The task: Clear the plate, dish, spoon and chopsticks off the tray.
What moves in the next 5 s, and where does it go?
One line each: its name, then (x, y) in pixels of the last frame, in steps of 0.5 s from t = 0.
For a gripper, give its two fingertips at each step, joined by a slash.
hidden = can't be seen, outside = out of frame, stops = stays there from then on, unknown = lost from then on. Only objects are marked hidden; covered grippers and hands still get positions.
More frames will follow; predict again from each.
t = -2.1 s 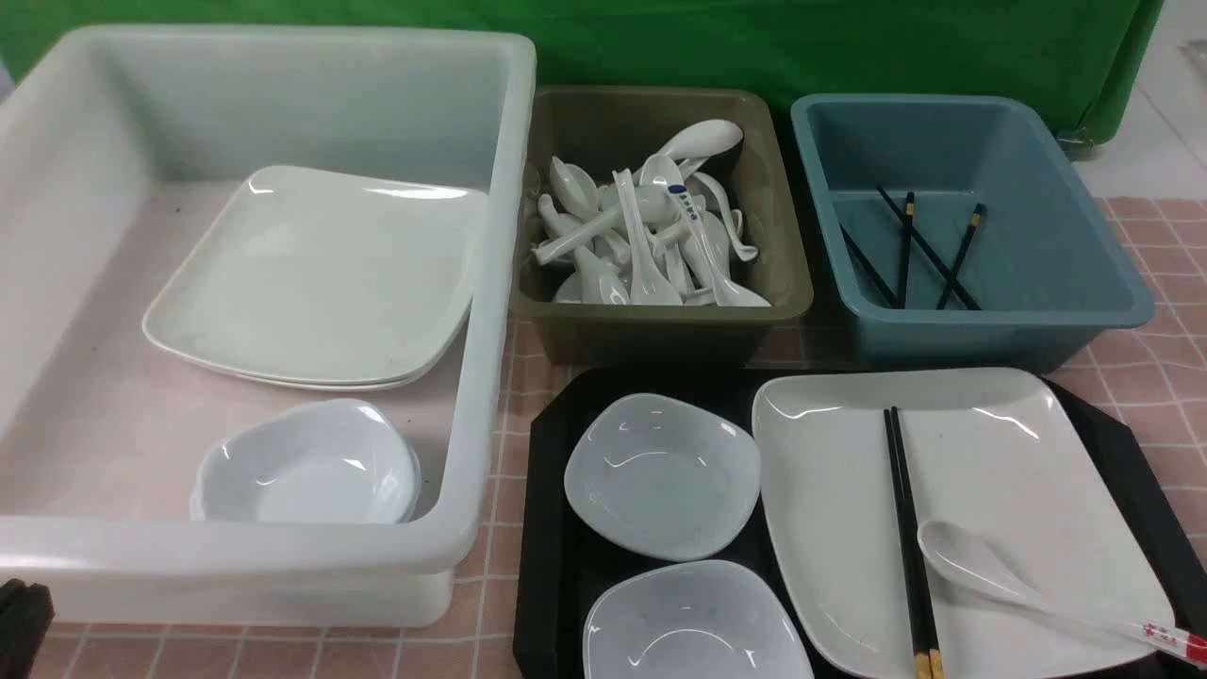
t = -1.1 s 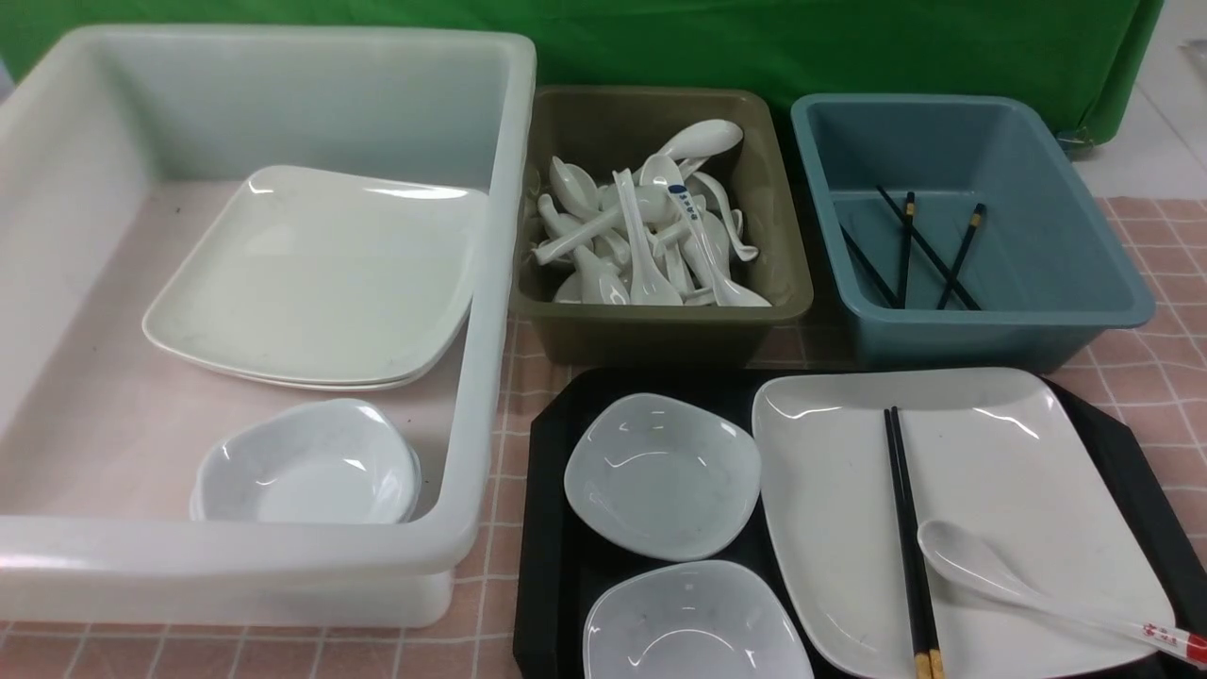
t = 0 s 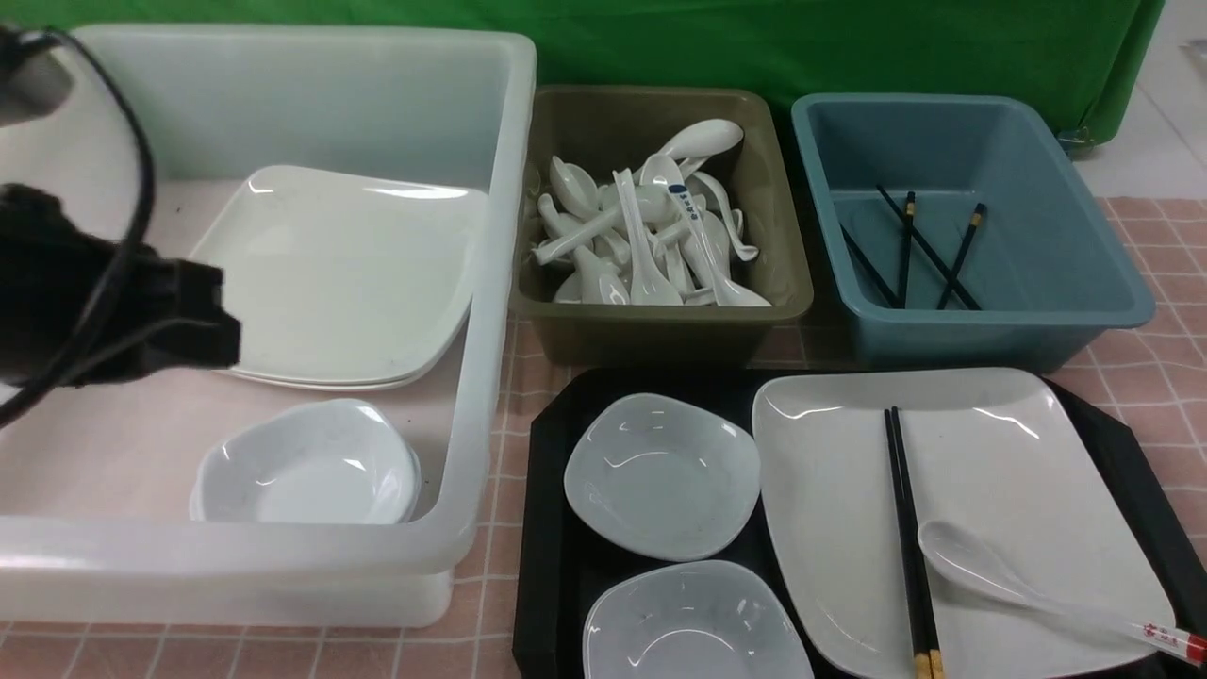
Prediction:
white spoon with red tip: (1043, 592) (1043, 592) (1043, 592) (1047, 587) (964, 377) (756, 117) (686, 219) stops
pair of black chopsticks: (913, 549) (913, 549) (913, 549) (915, 549) (915, 549) (915, 549) (915, 549) (915, 549) (914, 550) (921, 552) (1003, 305)
robot's left gripper: (234, 334)/(236, 334) (695, 468)/(696, 468) (759, 482)/(761, 483) (758, 481)/(759, 482) (686, 358)/(687, 359) (529, 243)/(530, 244) (540, 287)/(541, 287) (694, 442)/(696, 444) (681, 538)/(683, 540) (682, 537)/(683, 538) (798, 265)/(800, 266)
robot's right gripper: outside (1083, 648)/(1101, 628) (1048, 635)/(1092, 582) (1052, 626)/(1066, 610) (949, 417)/(968, 407) (731, 154)/(749, 153) (704, 177)/(761, 170) (958, 392)/(996, 383) (887, 579)/(957, 568) (917, 609)/(940, 604) (993, 297)/(1017, 292)

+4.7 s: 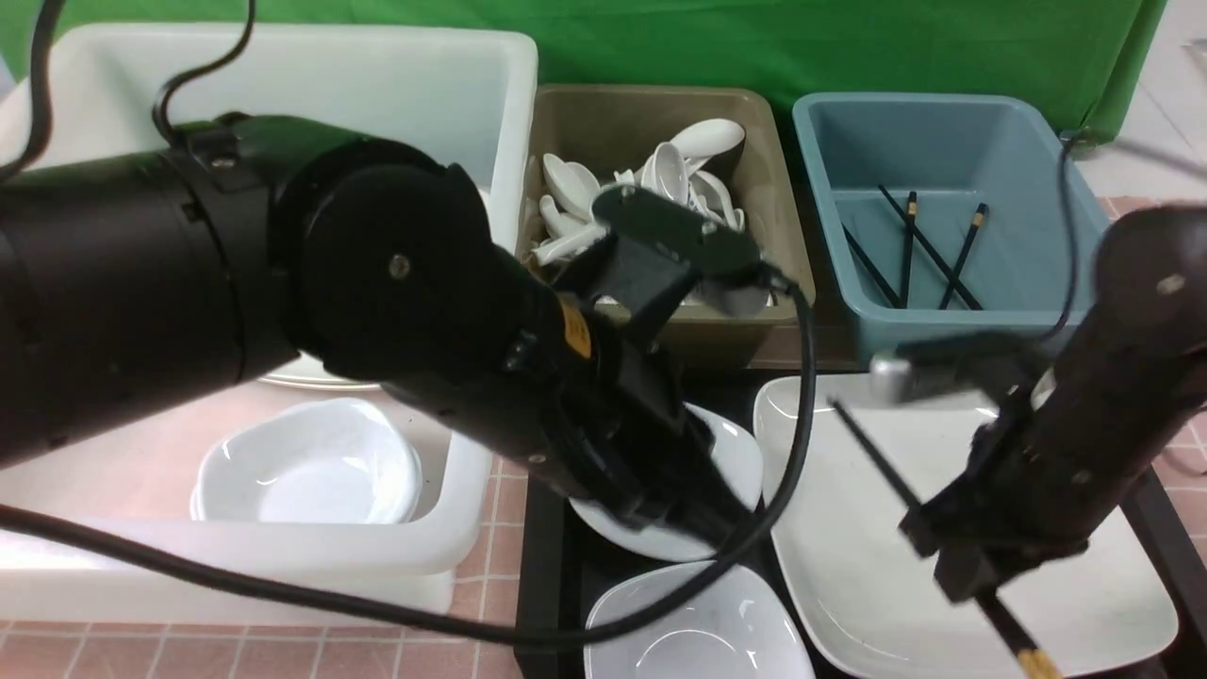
pair of black chopsticks: (945, 547) (1041, 143) (968, 160) (918, 253) stops
small white dish: (694, 638) (694, 638) (694, 638) (694, 638) (694, 639) (694, 640) (706, 631) (763, 582) (702, 467) (369, 276) (290, 450)
robot's left gripper: (704, 497)/(706, 498) (871, 152)/(873, 153) (849, 256)/(851, 257) (752, 446)/(754, 447) (651, 547)/(669, 568) (620, 565)/(667, 629) (631, 624)/(666, 667) (652, 612)/(660, 620) (727, 363)/(731, 364) (242, 287)/(245, 286) (192, 459)/(223, 448)
robot's right gripper: (945, 585)/(967, 578) (1015, 161)/(1040, 159) (943, 182)/(965, 181) (1035, 215)/(1045, 213) (1124, 464)/(1127, 460) (1146, 553)/(1149, 549) (1142, 524)/(1145, 520) (1140, 521)/(1144, 516) (1147, 396)/(1150, 391) (846, 422)/(848, 416) (783, 458)/(785, 453)

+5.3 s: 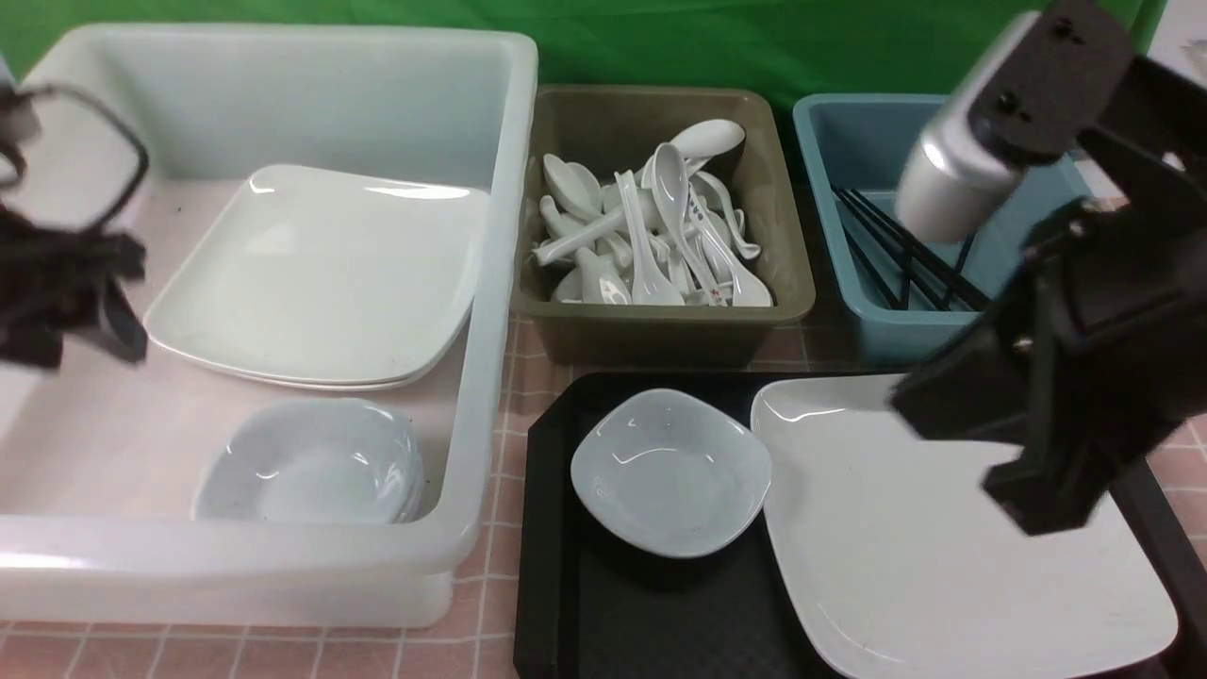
small white dish: (670, 471) (670, 471) (670, 471) (665, 452) (545, 406) (353, 351) (301, 435) (299, 458) (300, 458) hidden hidden
robot's left gripper: (76, 362)/(149, 348) (658, 380)/(665, 385) (696, 488)/(746, 565) (704, 521)/(713, 536) (759, 312)/(762, 315) (412, 245)/(416, 247) (350, 416)/(354, 418) (333, 324)/(413, 351) (817, 326)/(820, 328) (735, 401)/(803, 427) (764, 418)/(832, 439)
robot's right gripper: (901, 408)/(905, 403) (1164, 379)/(1169, 376) (1195, 485)/(1200, 481) (1159, 457)/(1163, 453) outside (800, 55)/(804, 51) (734, 87)/(738, 83) outside outside outside outside

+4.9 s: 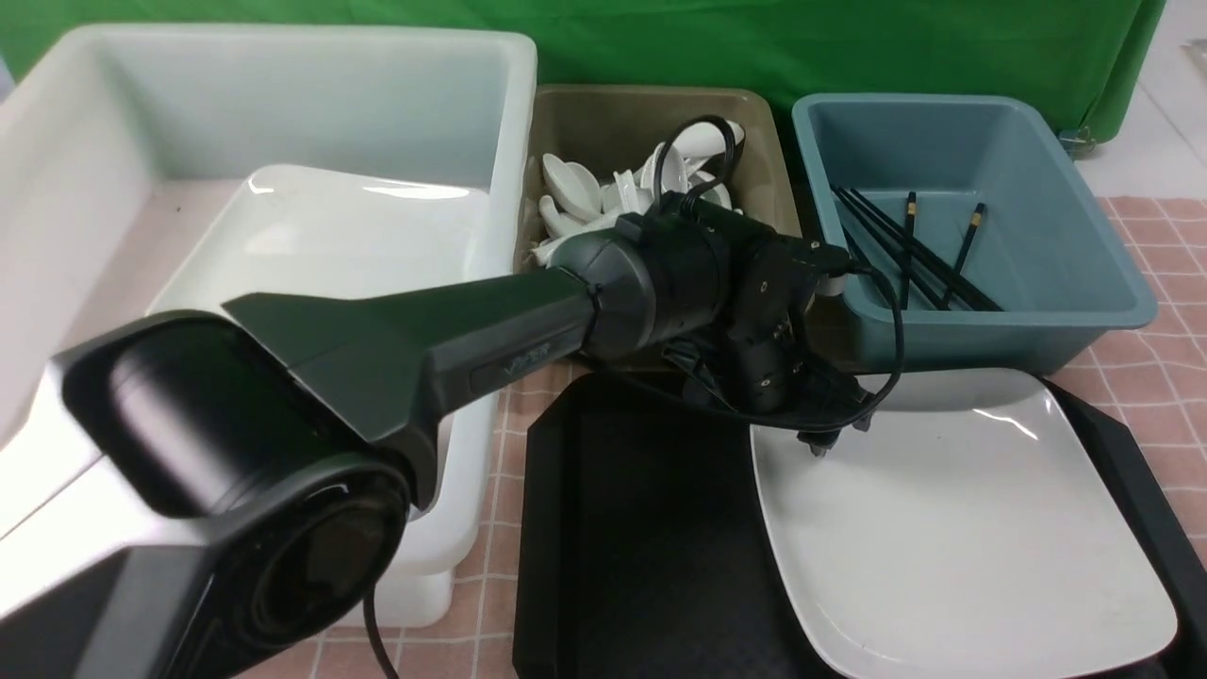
large white square plate: (954, 522) (973, 555) (937, 528) (877, 443) (814, 311) (581, 132) (288, 77) (266, 162) (305, 200) (324, 262) (321, 268)
robot's left gripper: (759, 416)/(831, 439) (784, 426)/(806, 433) (822, 338)/(828, 341) (824, 220)/(828, 222) (782, 130)/(787, 133) outside outside (65, 84)/(68, 80) (129, 174)/(132, 172) (134, 288)/(173, 268) (131, 127)/(141, 125)
robot's right gripper: outside outside outside outside outside (1144, 271)/(1148, 267) (800, 177)/(804, 174) (667, 224)/(672, 221) (629, 157)/(633, 154) (629, 162)/(633, 159) (703, 135)/(708, 132)

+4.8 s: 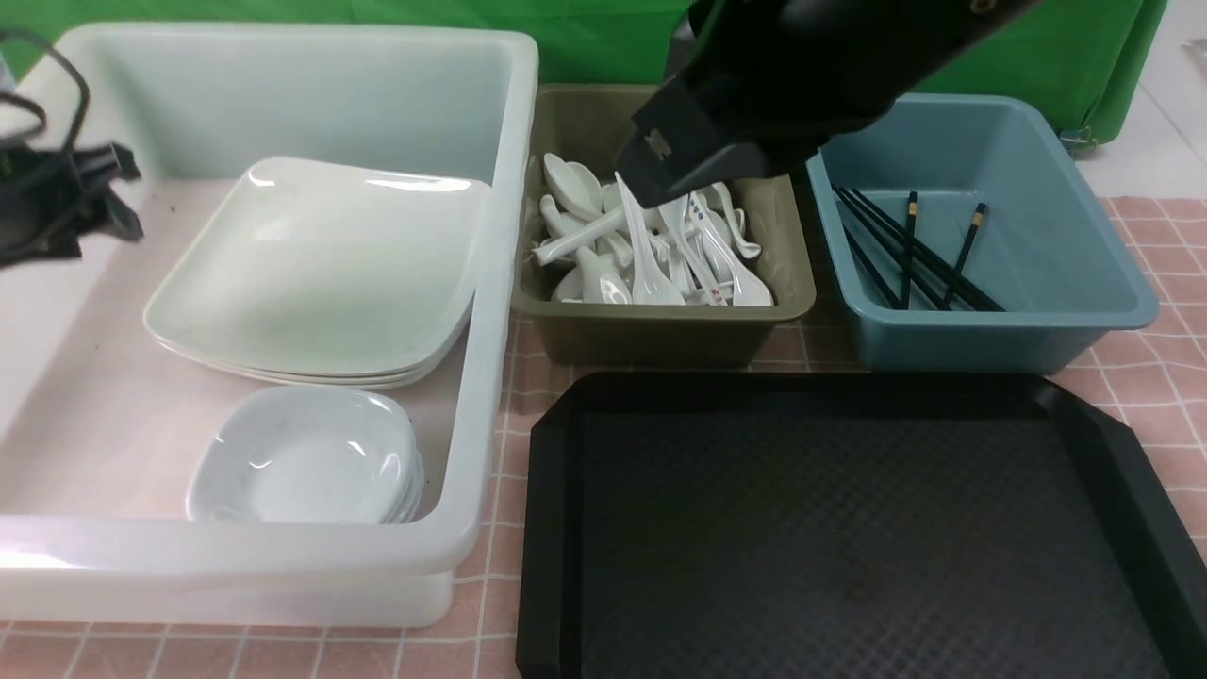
robot's left gripper: (90, 236)/(139, 216) outside (113, 338)/(113, 338) (123, 515)/(125, 516) (114, 511)/(117, 512) (43, 510)/(46, 510) (17, 597)/(22, 598) stops
robot's right gripper: (636, 174)/(640, 171) outside outside outside outside outside outside outside outside outside outside

